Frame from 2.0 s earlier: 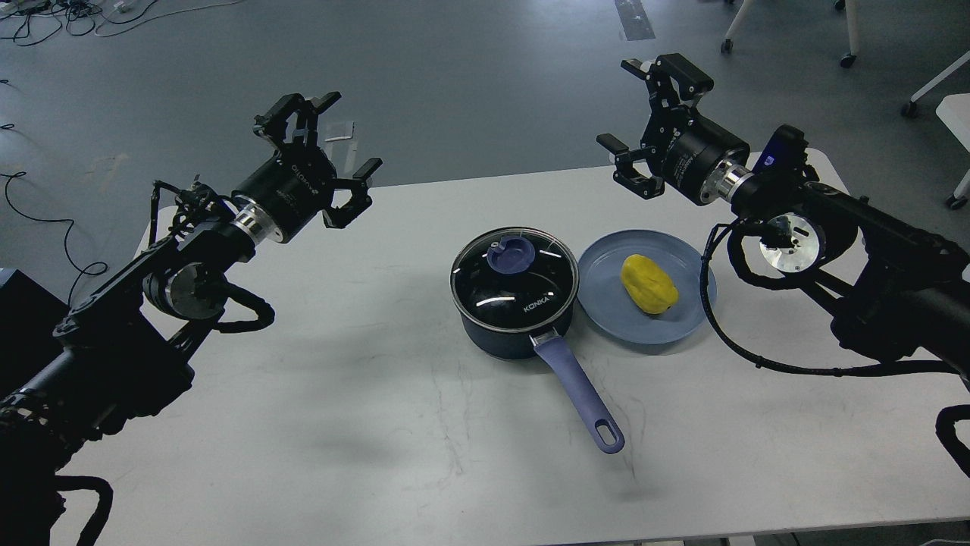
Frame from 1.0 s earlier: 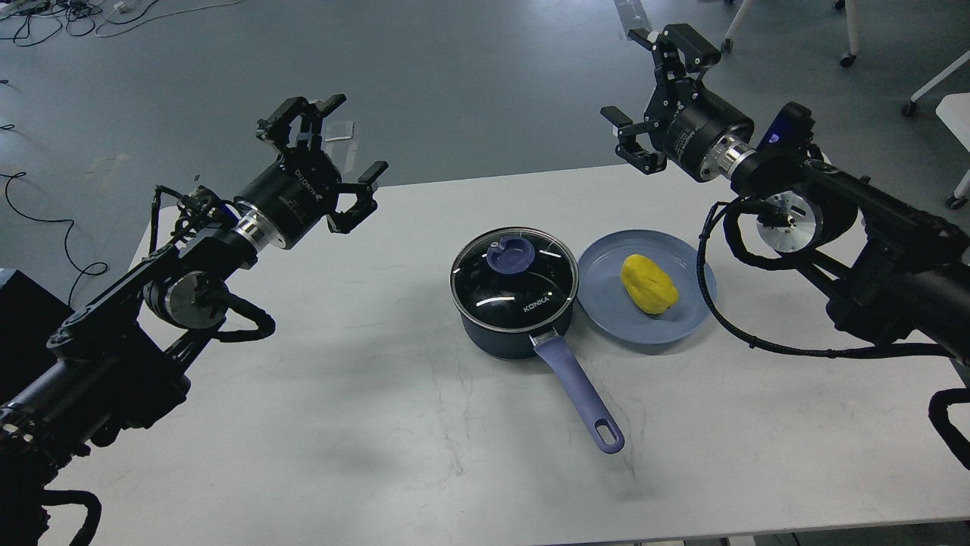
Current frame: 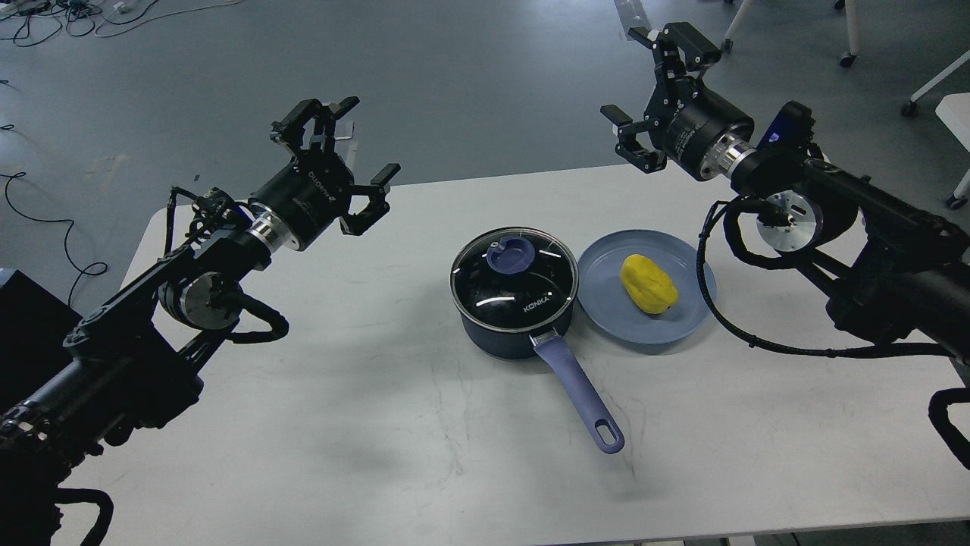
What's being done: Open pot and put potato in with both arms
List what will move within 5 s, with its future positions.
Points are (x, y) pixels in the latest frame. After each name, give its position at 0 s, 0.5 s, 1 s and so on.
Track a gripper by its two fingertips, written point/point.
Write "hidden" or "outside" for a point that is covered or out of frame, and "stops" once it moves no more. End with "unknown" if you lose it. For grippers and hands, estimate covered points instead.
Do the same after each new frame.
glass lid with blue knob: (514, 278) (514, 278) (514, 278) (514, 278) (514, 278) (514, 278) (514, 278) (521, 282) (488, 250) (452, 215) (386, 228)
robot's left gripper: (354, 98)/(394, 158) (376, 97)/(397, 157) (543, 181)/(503, 164) (573, 238)/(533, 194) (544, 271)/(507, 226) (549, 276)/(512, 231) (546, 281)/(510, 237) (552, 280)/(527, 250) (543, 275)/(521, 249) (535, 177)/(509, 153) (405, 211)/(379, 191)
robot's right gripper: (629, 30)/(601, 103) (633, 27)/(605, 100) (693, 15)/(656, 86) (745, 46)/(708, 113) (759, 41)/(721, 108) (770, 39)/(732, 107) (781, 40)/(743, 108) (784, 48)/(747, 115) stops

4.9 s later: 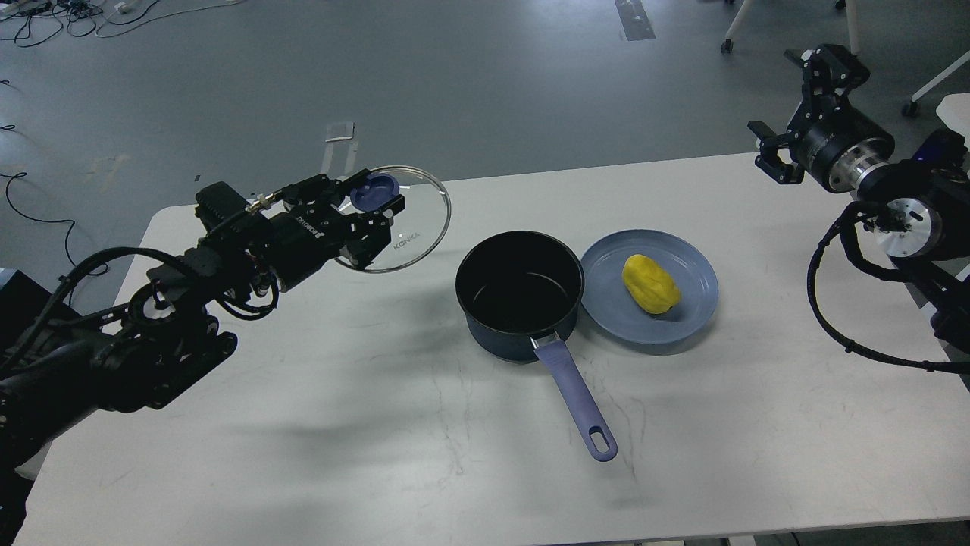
glass lid with blue knob: (390, 218) (360, 293) (347, 330) stops
yellow potato: (649, 284) (649, 284) (649, 284) (649, 284) (649, 284) (649, 284) (649, 284) (648, 269) (582, 196) (529, 241) (530, 271)
robot's left gripper: (413, 199)/(387, 179) (381, 287)/(355, 269) (365, 321)/(331, 301) (353, 260)/(308, 247) (292, 61)/(308, 122) (294, 51)/(321, 114) (275, 54)/(302, 117) (268, 57)/(294, 119) (281, 58)/(304, 120) (274, 55)/(297, 117) (275, 47)/(301, 109)
robot's right gripper: (786, 51)/(750, 118) (788, 49)/(752, 115) (784, 55)/(749, 121) (779, 53)/(746, 120) (698, 100)/(717, 143) (676, 277)/(715, 260) (649, 289)/(683, 263) (645, 297)/(657, 286) (603, 201)/(615, 187) (514, 287)/(538, 239) (480, 174)/(523, 155)

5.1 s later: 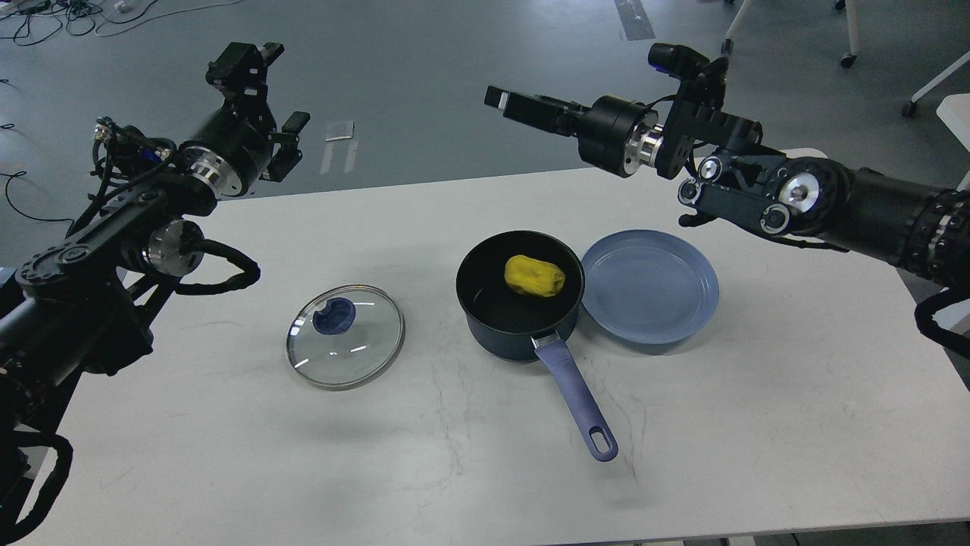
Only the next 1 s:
robot's left gripper: (279, 43)/(307, 106) (293, 65)/(335, 124) (293, 99)/(336, 156)
robot's right gripper: (489, 86)/(529, 102) (624, 5)/(597, 76) (607, 42)/(583, 110)

